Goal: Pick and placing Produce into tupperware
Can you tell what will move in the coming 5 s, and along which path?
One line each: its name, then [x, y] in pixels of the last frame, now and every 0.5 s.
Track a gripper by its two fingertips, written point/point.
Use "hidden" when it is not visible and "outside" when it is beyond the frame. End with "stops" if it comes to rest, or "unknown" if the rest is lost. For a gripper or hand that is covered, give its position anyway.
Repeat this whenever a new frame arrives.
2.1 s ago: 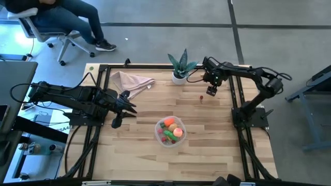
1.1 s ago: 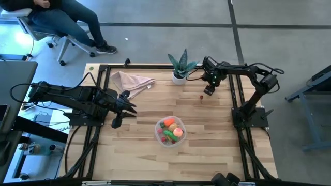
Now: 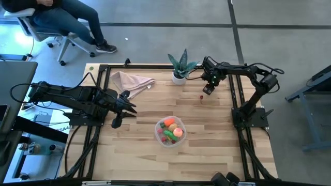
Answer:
dark red toy berry: hidden hidden hidden hidden hidden hidden hidden [188, 108] [176, 121] [172, 125] [174, 124]
robot's right gripper: [209, 89]/[211, 86] [208, 90]/[210, 87] [208, 90]/[210, 87] [209, 89]/[210, 88] [208, 89]/[210, 88] [210, 95]/[212, 93] [199, 99]/[199, 98] [188, 115]/[187, 112] [171, 127]/[171, 125] [172, 126]/[171, 124] [173, 122]/[173, 120]

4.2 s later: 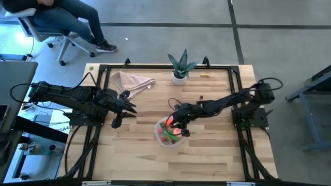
robot's right gripper: [171, 128]/[170, 125] [173, 123]/[173, 121] [173, 122]/[173, 120] [173, 123]/[173, 119] [173, 123]/[172, 119] [182, 109]/[183, 104] [205, 98]/[210, 97] [202, 97]/[206, 96] [199, 99]/[204, 98] stops

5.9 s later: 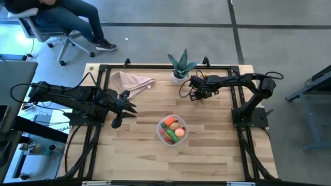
robot's right gripper: [198, 98]/[203, 97] [199, 98]/[203, 97] [199, 98]/[203, 97] [199, 98]/[203, 97] [199, 98]/[202, 97] [199, 99]/[202, 98] [199, 98]/[202, 97] [199, 98]/[201, 97] [199, 98]/[201, 97] [197, 102]/[199, 101] [188, 108]/[189, 107]

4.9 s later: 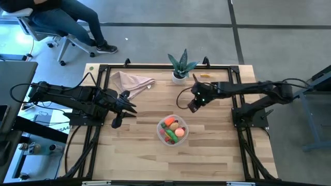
robot's right gripper: [191, 106]/[192, 105] [178, 120]/[179, 118] [174, 120]/[174, 118] [175, 122]/[175, 119] [174, 122]/[175, 120] [174, 122]/[174, 119] [171, 124]/[171, 121] [177, 123]/[177, 119] [186, 114]/[187, 110] [182, 112]/[183, 109] [194, 96]/[195, 93]

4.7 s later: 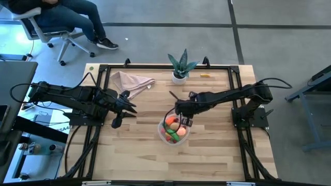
robot's right gripper: [185, 111]/[187, 107] [199, 85]/[201, 81] [209, 71]/[210, 68] [208, 74]/[209, 72] [205, 76]/[206, 73] [204, 75]/[205, 73] [204, 77]/[205, 74] stops

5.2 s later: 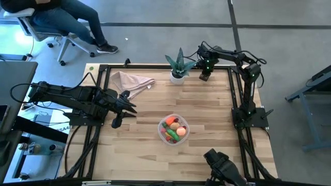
small yellow toy banana: hidden hidden hidden hidden [193, 92] [177, 115] [173, 121] stops
robot's right gripper: [205, 77]/[205, 76] [206, 76]/[207, 76] [207, 70]/[207, 70] [204, 71]/[204, 70] [193, 93]/[192, 93] [178, 119]/[178, 119] [177, 123]/[176, 123] [175, 121]/[175, 120] [175, 122]/[175, 120] [178, 122]/[178, 120] [194, 106]/[194, 105]

